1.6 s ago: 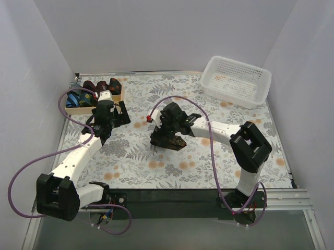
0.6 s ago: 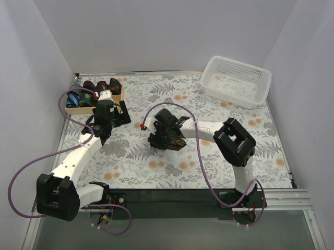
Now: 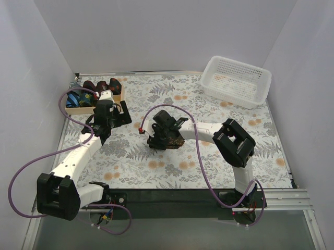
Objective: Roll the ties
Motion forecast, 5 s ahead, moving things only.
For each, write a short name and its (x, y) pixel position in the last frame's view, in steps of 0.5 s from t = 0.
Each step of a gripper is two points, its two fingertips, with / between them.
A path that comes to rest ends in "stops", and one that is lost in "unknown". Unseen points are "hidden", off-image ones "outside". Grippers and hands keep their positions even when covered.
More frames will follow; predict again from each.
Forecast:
dark brown patterned tie: (166, 142) (166, 141) (166, 141) (166, 141) (166, 141) (166, 141) (165, 140) (165, 140) (163, 139) (147, 136) (137, 133)
robot's left gripper: (120, 123)/(129, 110) (132, 131)/(139, 116) (144, 142)/(151, 127) (153, 146)/(161, 134) (155, 144)/(161, 133) (154, 144)/(160, 133) (154, 145)/(160, 133) (155, 145)/(161, 133) (156, 143)/(160, 136) (141, 140)/(148, 133) (122, 138)/(130, 134)
robot's right gripper: (156, 149)/(157, 140) (154, 146)/(158, 131) (167, 133)/(178, 121) (178, 135)/(185, 132) (171, 140)/(174, 139) (165, 142)/(167, 141) (163, 138)/(165, 138) (162, 138)/(164, 137) (167, 134)/(169, 133) (180, 134)/(184, 133) (182, 135)/(186, 133)

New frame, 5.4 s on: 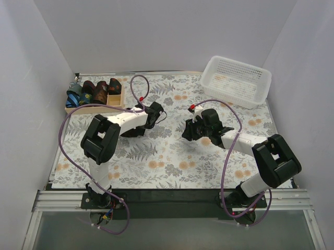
robot's left gripper: (124, 133)/(134, 129) (130, 130)/(140, 125) (140, 132)/(150, 127) (146, 129)/(158, 122) (133, 123)/(145, 110) (126, 134)/(132, 119) (129, 134)/(136, 120) (128, 128)/(133, 114) (129, 130)/(133, 118) (132, 132)/(136, 121) (136, 133)/(141, 123)
robot's right gripper: (182, 135)/(186, 133) (182, 136)/(185, 134) (181, 136)/(185, 134) (181, 136)/(185, 134) (179, 135)/(185, 131) (178, 138)/(187, 132) (178, 140)/(187, 132) stops

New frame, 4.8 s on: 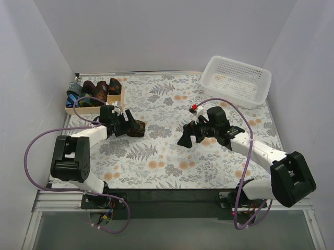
dark brown patterned tie: (136, 129) (139, 129) (135, 121) (114, 94) (113, 97) stops
robot's left gripper: (135, 133)/(139, 122) (140, 133)/(144, 124) (137, 123)/(140, 119) (118, 97)/(121, 92) (117, 98)/(120, 93) (117, 101)/(120, 97) (117, 104)/(121, 99) (116, 104)/(121, 97) (115, 105)/(121, 98) (115, 104)/(120, 98) (113, 101)/(120, 93)
robot's right gripper: (178, 142)/(187, 135) (178, 143)/(187, 135) (179, 143)/(189, 136) (182, 143)/(192, 135) stops

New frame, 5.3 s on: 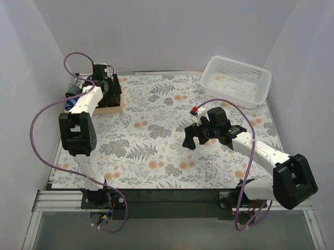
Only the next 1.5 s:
robot's left gripper: (111, 98)/(119, 88) (102, 90)/(110, 73) (88, 125)/(90, 111) (91, 133)/(91, 123)
robot's right gripper: (183, 144)/(194, 136) (195, 128)/(211, 121) (223, 121)/(244, 119) (231, 127)/(253, 126)

